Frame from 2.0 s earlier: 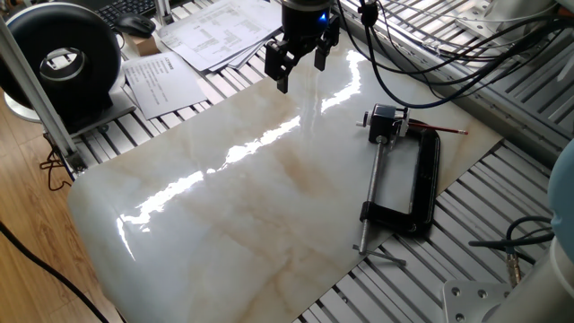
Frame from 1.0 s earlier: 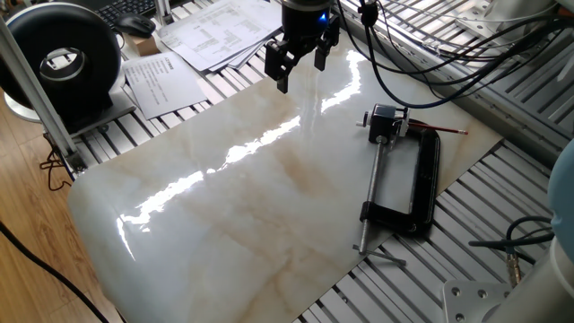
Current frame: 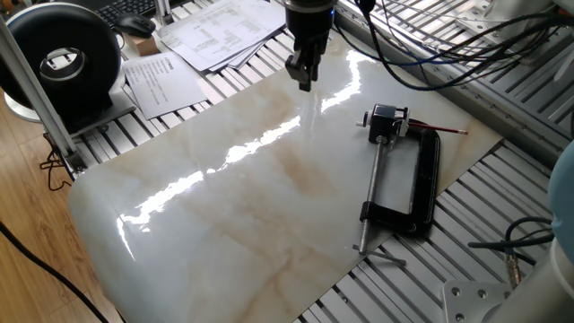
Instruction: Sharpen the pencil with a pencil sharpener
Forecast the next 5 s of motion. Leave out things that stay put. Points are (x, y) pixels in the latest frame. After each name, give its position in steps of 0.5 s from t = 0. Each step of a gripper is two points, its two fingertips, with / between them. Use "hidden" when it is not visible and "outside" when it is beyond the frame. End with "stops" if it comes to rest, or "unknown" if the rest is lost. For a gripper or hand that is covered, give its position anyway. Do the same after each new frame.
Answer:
gripper: (306, 90)/(313, 79) (295, 92)/(303, 82) (295, 98)/(303, 89) (293, 105)/(302, 96) (293, 108)/(302, 98) (297, 111)/(306, 99) (305, 112)/(313, 98) (312, 118)/(320, 104) (323, 119)/(331, 104) (319, 121)/(327, 106) (326, 119)/(333, 103)

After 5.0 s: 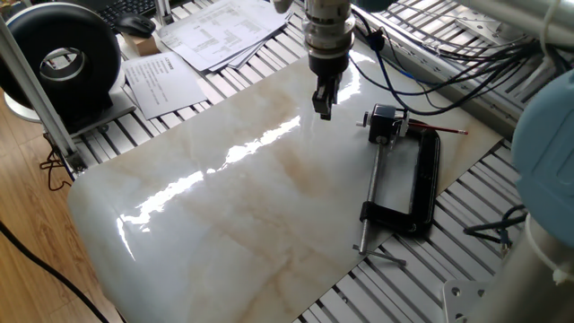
gripper: (326, 119)/(333, 103) (321, 117)/(328, 102) (332, 113)/(337, 99) (334, 112)/(340, 98) (350, 118)/(356, 104) (351, 123)/(356, 110) (350, 126)/(355, 112) (347, 125)/(352, 112) (352, 128)/(357, 115) (356, 130)/(361, 117) (358, 130)/(363, 118)

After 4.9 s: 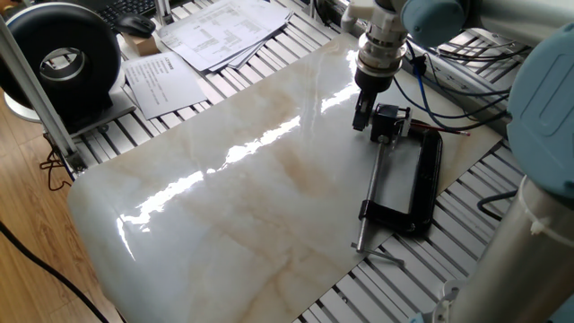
gripper: (358, 130)/(363, 118) (355, 129)/(359, 117) (352, 129)/(357, 117) (357, 130)/(361, 119) (359, 123)/(359, 123) (356, 122)/(356, 121) (354, 122)/(354, 122) (348, 126)/(349, 126) (345, 132)/(349, 122) stops

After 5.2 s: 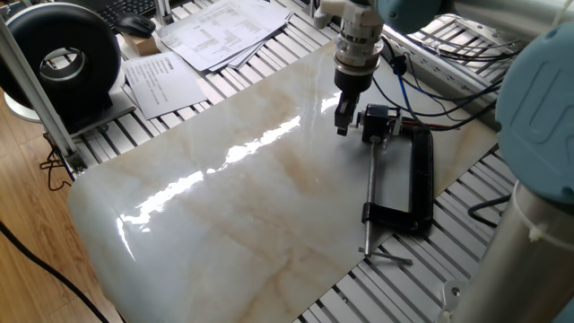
gripper: (341, 134)/(346, 122) (339, 137)/(345, 125) (342, 138)/(343, 137) (345, 134)/(345, 134) (352, 119)/(353, 118) (357, 109)/(357, 109) (354, 105)/(354, 105) (351, 106)/(351, 105) (352, 104)/(352, 104) (349, 101)/(349, 101) (342, 108)/(342, 107)

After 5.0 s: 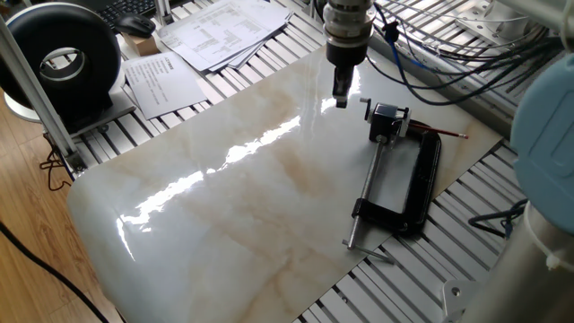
gripper: (342, 107)/(342, 106) (353, 112)/(353, 112) (363, 110)/(363, 109) (364, 102)/(364, 101) (357, 104)/(357, 104) (354, 106)/(354, 105) (357, 102)/(357, 101) (361, 105)/(361, 104) (356, 115)/(356, 115) (350, 125)/(350, 125) (351, 116)/(351, 115)

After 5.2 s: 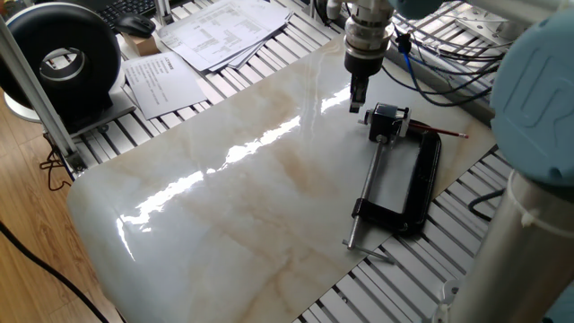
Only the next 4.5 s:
gripper: (353, 112)/(353, 112) (356, 112)/(356, 112) (355, 122)/(355, 122) (355, 130)/(355, 130) (355, 129)/(355, 128) (357, 118)/(357, 115) (353, 117)/(355, 90) (340, 123)/(343, 100) (339, 128)/(342, 112) (345, 130)/(347, 119)

